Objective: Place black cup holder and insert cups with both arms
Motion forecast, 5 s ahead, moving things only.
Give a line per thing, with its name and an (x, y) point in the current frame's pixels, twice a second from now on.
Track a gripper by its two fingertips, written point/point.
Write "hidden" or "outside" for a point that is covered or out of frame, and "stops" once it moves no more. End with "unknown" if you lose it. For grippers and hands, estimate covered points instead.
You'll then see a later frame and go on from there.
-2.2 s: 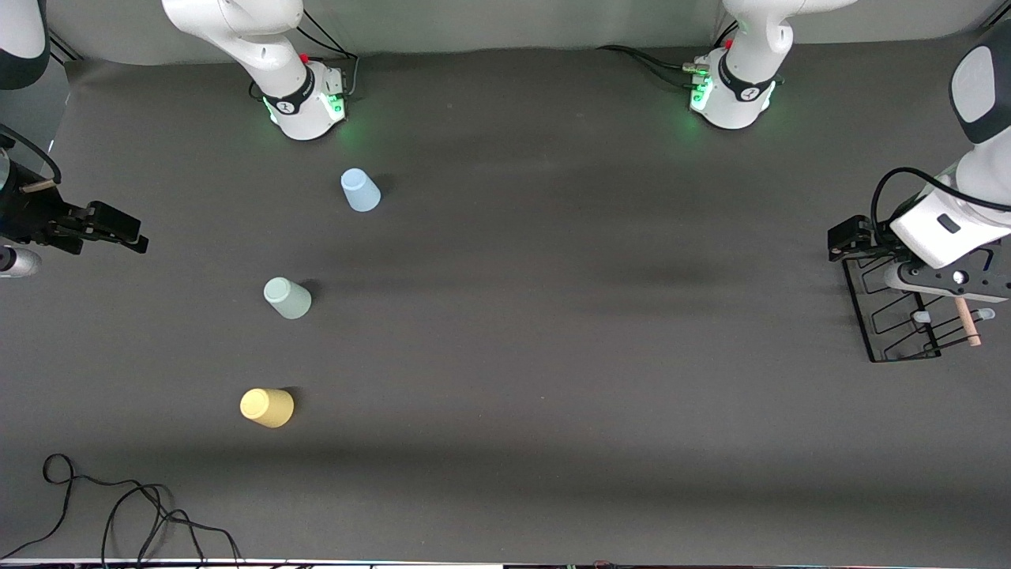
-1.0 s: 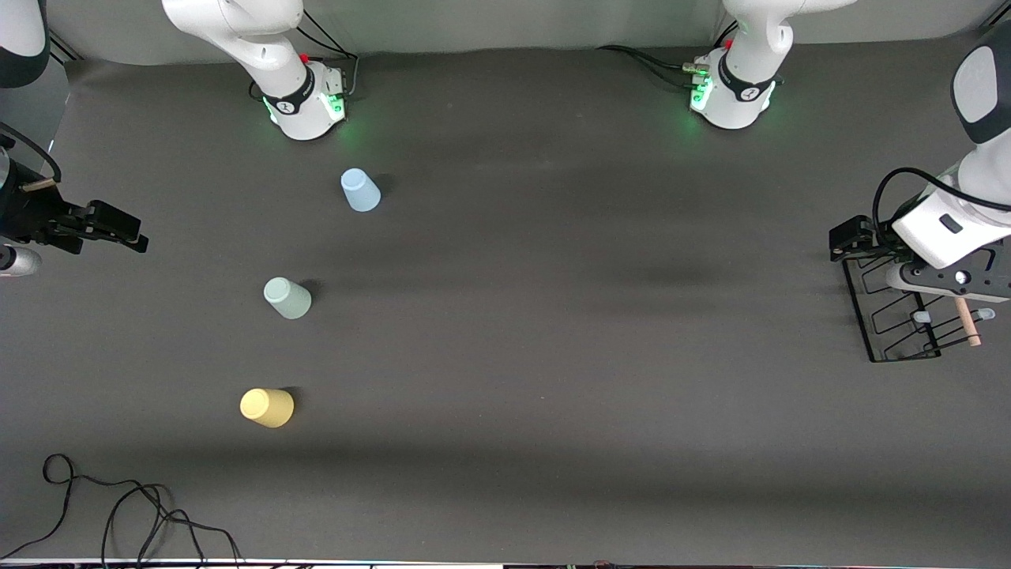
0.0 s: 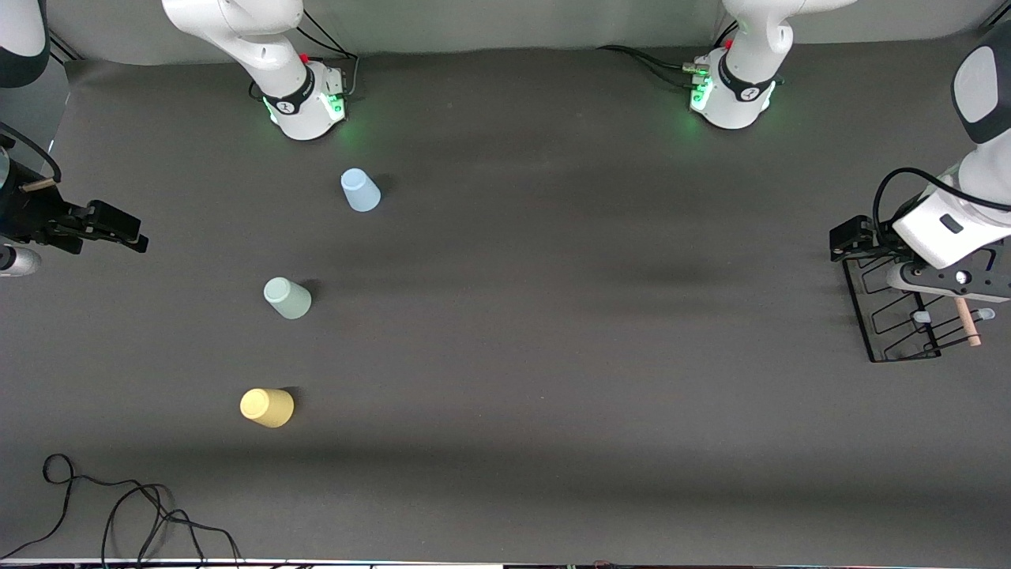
black wire cup holder with wooden handle: (918, 296) (918, 296) (918, 296) (918, 296) (918, 296) (921, 296) (940, 294) (872, 294) (736, 290) (613, 286) (507, 283)
robot's left gripper: (838, 253)/(901, 261) (893, 250)/(958, 260) (964, 248)/outside (968, 280)/outside (942, 292)/(979, 295) (950, 293)/(962, 293) (970, 286)/(980, 287) (914, 280)/(925, 281) (754, 279)/(765, 279) (585, 272)/(595, 271) (499, 274)/(507, 273)
robot's right gripper: (83, 248)/(143, 247) (83, 248)/(143, 247) (82, 248)/(143, 247) (82, 248)/(142, 247) (82, 248)/(143, 247) (83, 248)/(143, 247) (83, 249)/(143, 248) (83, 249)/(143, 248) (84, 249)/(144, 248) (102, 239)/(160, 238) (144, 200)/(198, 196)

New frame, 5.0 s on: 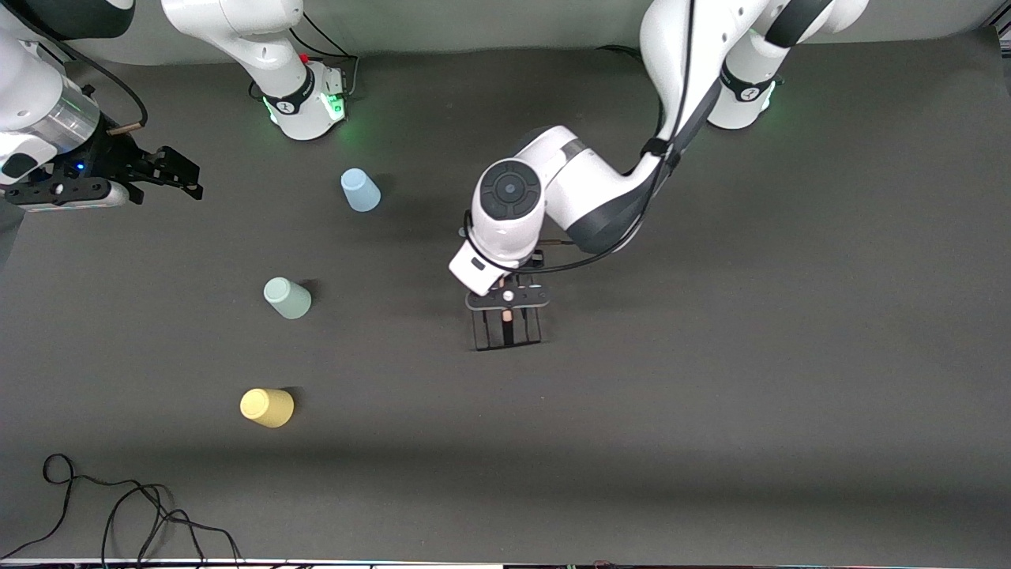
pale green cup: (288, 297) (288, 297) (287, 297) (277, 296) (267, 294) (198, 247) (314, 214) (362, 221) (410, 228) (448, 235) (451, 237)
robot's left gripper: (498, 274)/(507, 273) (471, 261)/(492, 260) (518, 277)/(569, 274) (695, 264)/(758, 267) (843, 257)/(911, 260) (864, 272)/(928, 272) (844, 250)/(905, 250) (851, 250)/(914, 251) stops
robot's right gripper: (144, 200)/(199, 196) (184, 250)/(231, 246) (242, 284)/(284, 280) (262, 295)/(297, 292) (249, 291)/(278, 289) (172, 238)/(208, 239) (296, 198)/(326, 216) (405, 186)/(430, 210) (429, 202)/(451, 224) (439, 219)/(460, 240) (445, 227)/(466, 249)

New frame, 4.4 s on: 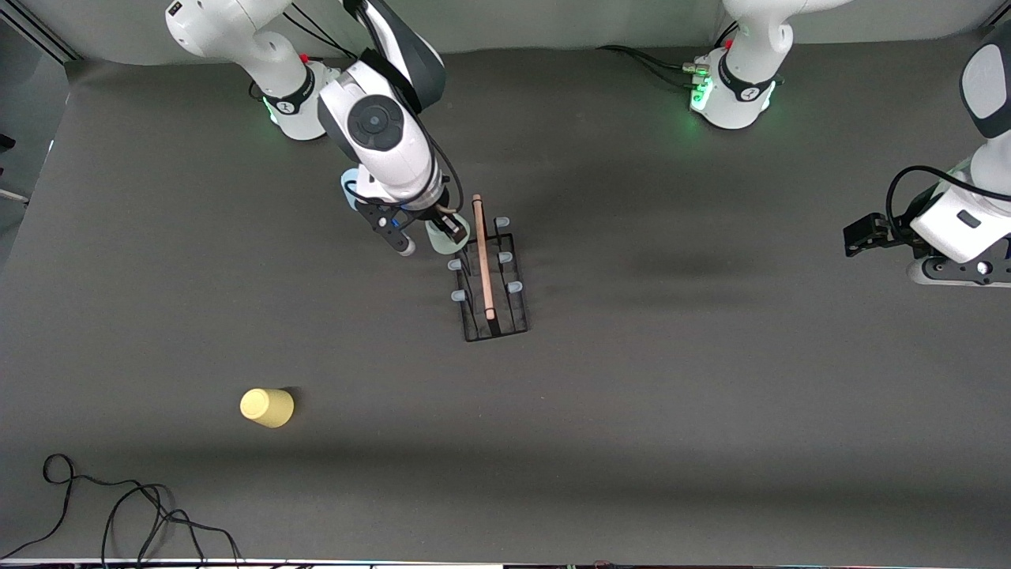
yellow cup: (267, 408) (267, 408) (267, 408) (267, 408) (267, 408) (267, 408) (267, 408) (267, 408) (261, 403) (272, 376) (332, 325)
robot's right gripper: (434, 216)/(455, 237) (447, 226)/(468, 246) (417, 207)/(448, 242) (330, 221)/(374, 250) (162, 321)/(220, 321) (193, 389)/(243, 382) (239, 413)/(283, 408) (238, 413)/(281, 408) (252, 402)/(282, 399) (191, 374)/(228, 369) (214, 284)/(252, 293)

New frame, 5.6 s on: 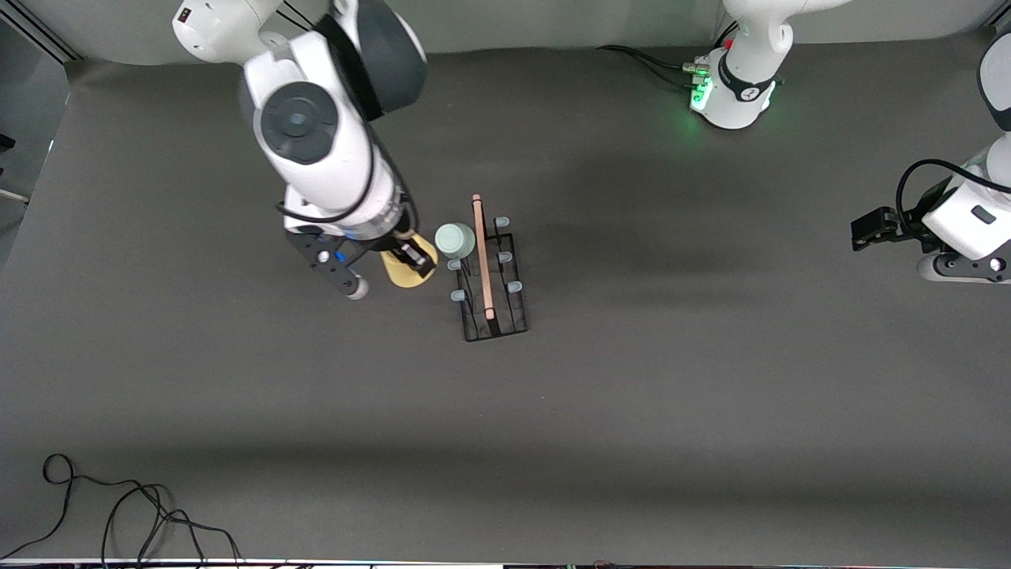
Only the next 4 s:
yellow cup: (408, 261) (440, 282) (454, 302) (461, 307) stops
robot's right gripper: (392, 242)/(420, 268) (428, 264)/(453, 289) (443, 286)/(465, 309) (449, 290)/(473, 318) (427, 255)/(459, 292) (341, 212)/(389, 241) (190, 220)/(247, 228) (85, 234)/(145, 231) (78, 238)/(139, 233)

